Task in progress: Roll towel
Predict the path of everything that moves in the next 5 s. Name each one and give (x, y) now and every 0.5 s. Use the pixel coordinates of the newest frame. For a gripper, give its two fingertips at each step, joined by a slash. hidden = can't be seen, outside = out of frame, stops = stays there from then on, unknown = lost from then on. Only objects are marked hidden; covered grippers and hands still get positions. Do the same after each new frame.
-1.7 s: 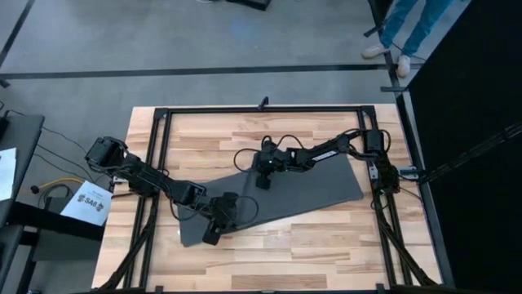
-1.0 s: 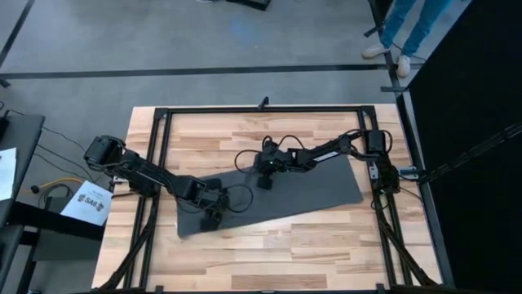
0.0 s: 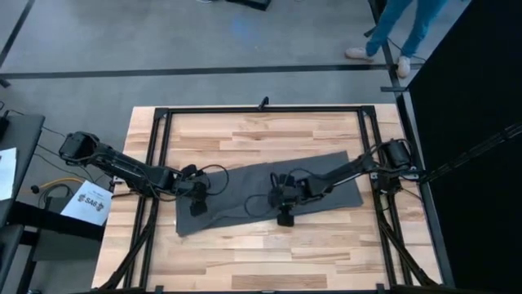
dark gray towel: (268, 194) (268, 195) (268, 197) (269, 197) (276, 196) (279, 196) (279, 195) stops
left gripper: (201, 199)/(203, 194) (199, 201)/(202, 196) (198, 203)/(200, 198) (195, 205)/(199, 201) (196, 200)/(199, 196) (198, 200)/(201, 196) (199, 198)/(202, 194) (199, 194)/(202, 189) (197, 210)/(197, 200) (194, 225)/(192, 210) (192, 237)/(189, 219)
right gripper: (274, 208)/(273, 200) (276, 214)/(274, 202) (277, 219)/(275, 204) (283, 220)/(279, 192) (291, 222)/(285, 191) (291, 222)/(286, 191) (288, 222)/(285, 191) (282, 220)/(279, 190) (257, 214)/(257, 189) (232, 208)/(234, 188) (212, 202)/(216, 188)

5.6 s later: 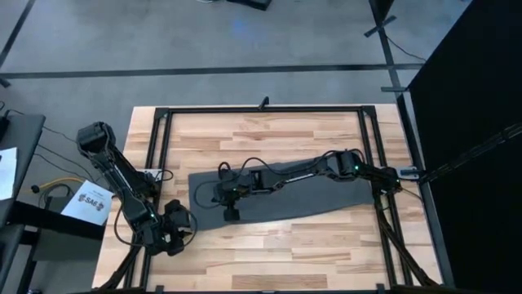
left gripper: (193, 234)/(189, 217) (194, 233)/(191, 217) (195, 232)/(192, 216) (196, 231)/(193, 217) (197, 230)/(194, 224) (198, 236)/(197, 233) stops
right gripper: (212, 201)/(216, 186) (212, 201)/(216, 186) (212, 200)/(216, 186) (211, 200)/(215, 185) (205, 200)/(211, 185) (202, 193)/(210, 180) (209, 196)/(214, 182) (206, 195)/(211, 182) (203, 195)/(209, 181) (200, 194)/(206, 180) (201, 188)/(206, 180)

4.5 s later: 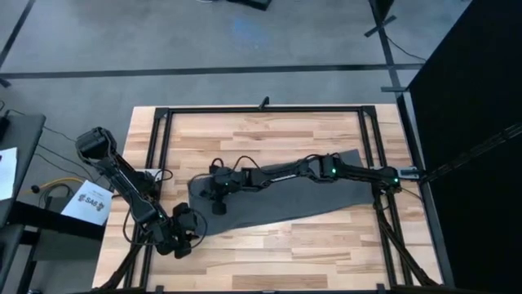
left gripper: (199, 238)/(197, 234) (199, 238)/(197, 234) (199, 238)/(197, 234) (199, 238)/(197, 234) (197, 237)/(195, 230) (187, 242)/(188, 232) (193, 226)/(195, 212) (196, 220)/(197, 204) (196, 220)/(197, 204) (200, 214)/(200, 200) (206, 206)/(206, 194)
right gripper: (200, 194)/(206, 180) (201, 188)/(206, 180) (202, 183)/(205, 179) (201, 181)/(204, 178) (192, 191)/(198, 178) (197, 197)/(202, 183) (217, 216)/(217, 194) (228, 227)/(225, 201) (229, 229)/(228, 205) (239, 223)/(240, 205) (256, 214)/(258, 203)

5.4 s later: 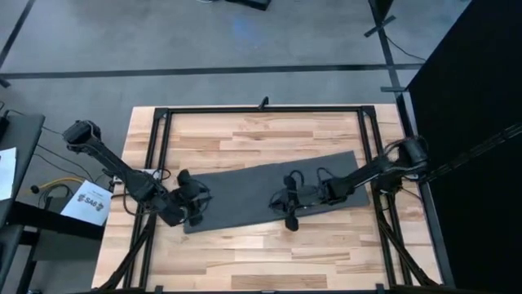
dark gray towel: (273, 192) (273, 192) (273, 192) (273, 192) (273, 192) (273, 192) (273, 194) (272, 196) (270, 197) (266, 191) (260, 184)
left gripper: (211, 198)/(210, 189) (235, 209)/(234, 200) (237, 212)/(238, 200) (237, 212)/(237, 199) (237, 212)/(237, 199) (236, 212)/(237, 199) (236, 212)/(237, 199) (234, 212)/(235, 200) (235, 200)/(234, 190) (233, 185)/(234, 177) (230, 170)/(233, 163)
right gripper: (270, 207)/(273, 201) (267, 214)/(271, 210) (248, 214)/(253, 210) (236, 216)/(241, 210) (234, 219)/(238, 212) (239, 218)/(242, 211) (245, 219)/(248, 214) (249, 222)/(252, 218) (266, 216)/(270, 212) (282, 205)/(287, 200) (298, 194)/(303, 189)

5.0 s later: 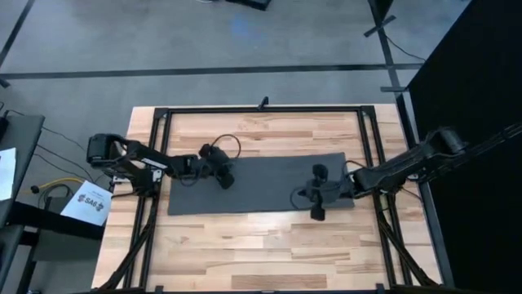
dark gray towel: (260, 184) (259, 184) (263, 185) (263, 185) (270, 185) (271, 185) (267, 184) (264, 182) stops
left gripper: (230, 170)/(233, 163) (247, 182)/(247, 175) (250, 186)/(250, 179) (257, 185)/(259, 177) (252, 189)/(254, 182) (238, 198)/(240, 192) (234, 201)/(236, 195) (230, 203)/(232, 198) (226, 205)/(228, 201) (227, 207)/(229, 204) (228, 209)/(231, 206)
right gripper: (298, 194)/(303, 189) (300, 203)/(305, 198) (303, 203)/(308, 198) (325, 193)/(326, 177) (325, 198)/(321, 171) (330, 198)/(329, 175) (328, 200)/(325, 176) (325, 201)/(322, 177) (322, 203)/(319, 179) (324, 201)/(321, 177) (326, 199)/(324, 176)

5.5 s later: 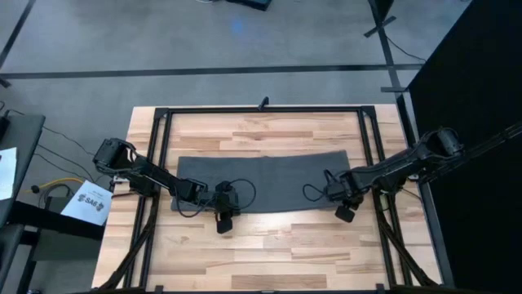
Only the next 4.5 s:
dark gray towel: (261, 184) (258, 182) (253, 183) (250, 185) (252, 185) (251, 184) (250, 183) (250, 185) stops
left gripper: (228, 212)/(232, 209) (228, 212)/(232, 209) (221, 206)/(223, 201) (240, 199)/(242, 192) (259, 204)/(261, 196) (260, 205)/(263, 197) (258, 204)/(261, 196) (250, 192)/(254, 185) (242, 181)/(247, 175) (237, 175)/(242, 169)
right gripper: (328, 198)/(326, 174) (323, 191)/(322, 166) (319, 196)/(319, 169) (316, 205)/(314, 177) (317, 199)/(315, 170) (320, 188)/(318, 160) (321, 180)/(320, 152) (319, 184)/(317, 155) (317, 187)/(315, 158) (316, 189)/(313, 160)

